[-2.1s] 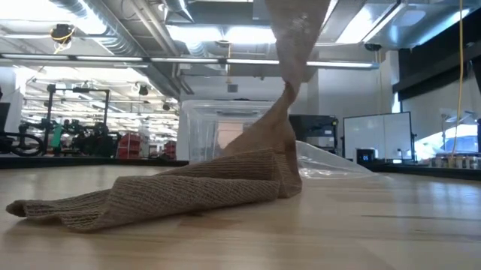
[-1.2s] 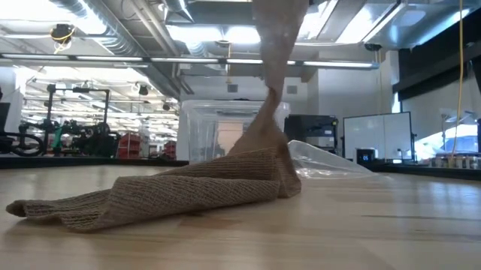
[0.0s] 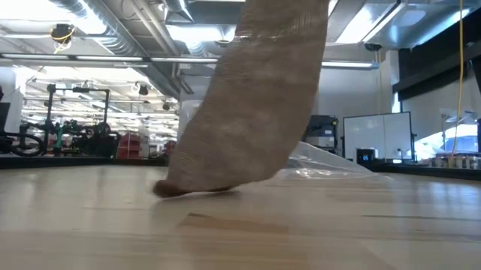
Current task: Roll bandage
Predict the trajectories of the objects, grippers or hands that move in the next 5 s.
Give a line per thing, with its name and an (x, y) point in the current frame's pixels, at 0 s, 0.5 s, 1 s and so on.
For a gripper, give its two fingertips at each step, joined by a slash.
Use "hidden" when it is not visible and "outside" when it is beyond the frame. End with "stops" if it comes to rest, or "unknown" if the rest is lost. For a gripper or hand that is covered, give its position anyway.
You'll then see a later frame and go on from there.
brown elastic bandage: (256, 105) (265, 105) hidden (188, 168) (207, 164) (238, 147) (289, 117) (359, 100) (388, 58) (280, 8) (293, 13)
robot's right gripper: outside outside outside outside/(303, 30) outside/(279, 30) (259, 25)/(259, 40) (271, 19)/(270, 19) outside outside outside outside

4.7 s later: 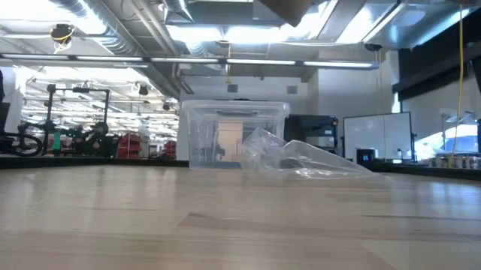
brown elastic bandage: (287, 8) (298, 16) (263, 22) (262, 16) hidden hidden hidden (301, 29) (307, 39) (300, 67) (277, 91)
robot's left gripper: outside (273, 0)/(272, 2) (237, 23)/(236, 24) (220, 5)/(220, 6) outside outside outside outside outside (262, 31)/(262, 31) (236, 75)/(235, 75)
robot's right gripper: outside outside outside outside outside outside outside (274, 65)/(274, 65) (277, 86)/(282, 92) (283, 103)/(291, 113) (280, 54)/(284, 76)

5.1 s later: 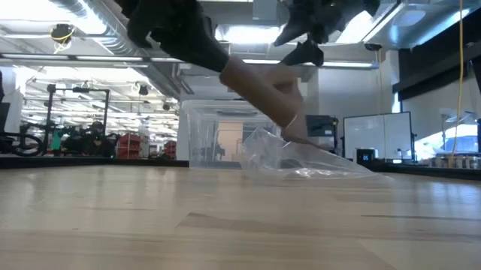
brown elastic bandage: (272, 95) (258, 48) (255, 52) (258, 83) (255, 84) (253, 86) (259, 89) (269, 87) (272, 87) (267, 87) (262, 87)
clear plastic zipper bag: (302, 158) (324, 152) (341, 151) (352, 151) stops
robot's left gripper: (237, 75)/(237, 75) outside outside outside outside outside outside outside outside outside outside
robot's right gripper: (273, 47)/(279, 67) (321, 2)/(316, 34) outside outside/(297, 12) (267, 10)/(264, 30) outside outside outside outside outside outside

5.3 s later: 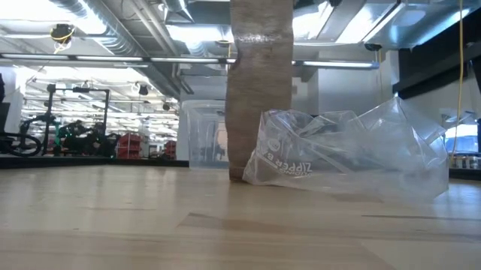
brown elastic bandage: (259, 87) (259, 87) (267, 86) (310, 62) (370, 14) (323, 10) (286, 7) hidden (273, 41) (276, 53) (279, 65)
robot's left gripper: outside outside outside outside outside (240, 2)/(240, 2) outside outside (245, 33)/(245, 33) (248, 59)/(248, 59) (248, 59)/(248, 59)
robot's right gripper: outside (271, 28)/(271, 42) (266, 15)/(266, 16) outside outside outside outside (252, 25)/(253, 26) (249, 92)/(254, 98) (251, 89)/(257, 101) (262, 50)/(265, 65)

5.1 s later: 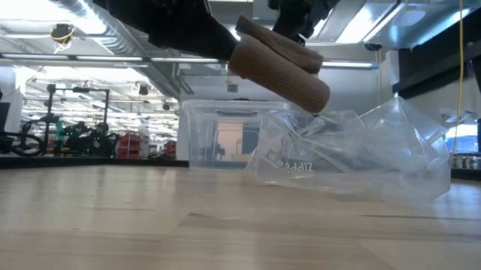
brown elastic bandage: (280, 67) (260, 86) (261, 85) (265, 80) (264, 81) (263, 81) (262, 83) (264, 82) stops
robot's left gripper: (248, 59)/(248, 59) (249, 57)/(249, 56) (253, 56)/(253, 55) (256, 55)/(257, 54) (256, 56)/(256, 55) (256, 56)/(256, 55) (255, 58)/(256, 57) (256, 56)/(257, 55) (256, 57)/(256, 56) (255, 58)/(256, 57) (257, 62)/(258, 61)
robot's right gripper: (264, 49)/(266, 64) (301, 29)/(298, 46) (367, 34)/(348, 62) (315, 34)/(303, 49) (298, 34)/(284, 42) (284, 47)/(281, 47) outside (295, 30)/(283, 36) (271, 48)/(269, 48) (282, 11)/(282, 11) (290, 57)/(280, 55)

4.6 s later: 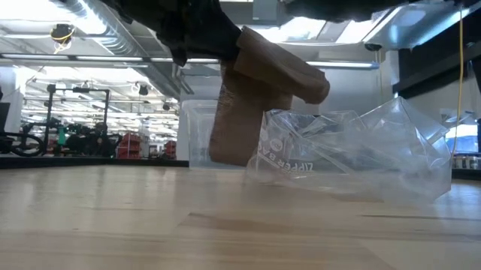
brown elastic bandage: (265, 83) (267, 81) (269, 78) (271, 76) (274, 66) (270, 70) (242, 84) (243, 84) (245, 84) (255, 77) (282, 58)
clear plastic zipper bag: (354, 151) (354, 151) (354, 151) (354, 151) (358, 152) (378, 153) stops
robot's left gripper: (255, 58)/(256, 57) (258, 63)/(259, 62) (261, 61)/(263, 60) (260, 55)/(261, 54) (253, 32)/(254, 31) outside outside outside outside outside outside
robot's right gripper: (287, 9)/(286, 10) (285, 59)/(278, 52) (281, 60)/(278, 51) (285, 28)/(285, 28) (299, 53)/(300, 53) (301, 60)/(301, 61) outside (286, 33)/(285, 47) (252, 53)/(251, 64) (250, 44)/(250, 45) (286, 0)/(286, 0)

